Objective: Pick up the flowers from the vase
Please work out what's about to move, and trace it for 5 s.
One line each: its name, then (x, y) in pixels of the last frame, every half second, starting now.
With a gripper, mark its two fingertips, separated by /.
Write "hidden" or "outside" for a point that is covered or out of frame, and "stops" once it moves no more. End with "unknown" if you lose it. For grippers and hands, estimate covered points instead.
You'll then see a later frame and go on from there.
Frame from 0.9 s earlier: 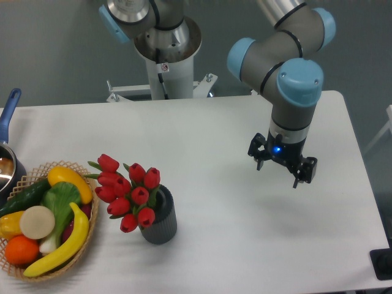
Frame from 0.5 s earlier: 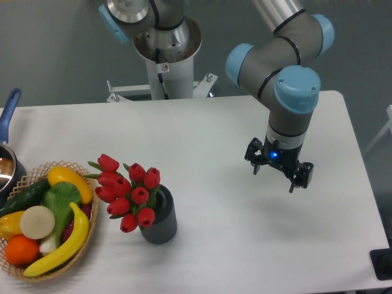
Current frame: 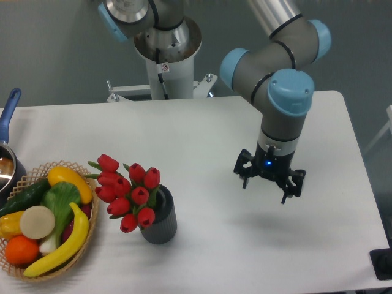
red tulip bouquet: (127, 192) (127, 192) (127, 192) (127, 192) (127, 192) (127, 191) (124, 187) (121, 182) (123, 169) (135, 155) (165, 140)
gripper: (282, 198)/(246, 185) (248, 215)/(213, 198) (207, 202)/(175, 178) (190, 197)/(161, 171) (175, 210)/(149, 182) (155, 210)/(131, 180) (138, 201)/(131, 193) (138, 192)/(134, 187) (137, 173)/(130, 167) (146, 165)/(139, 158) (168, 153)/(160, 146)

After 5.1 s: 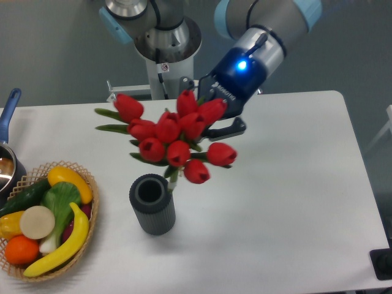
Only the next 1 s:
red tulip bouquet: (173, 137) (213, 168) (254, 199)
gripper: (179, 150)/(171, 143) (233, 160)/(228, 158) (256, 186)/(252, 185)

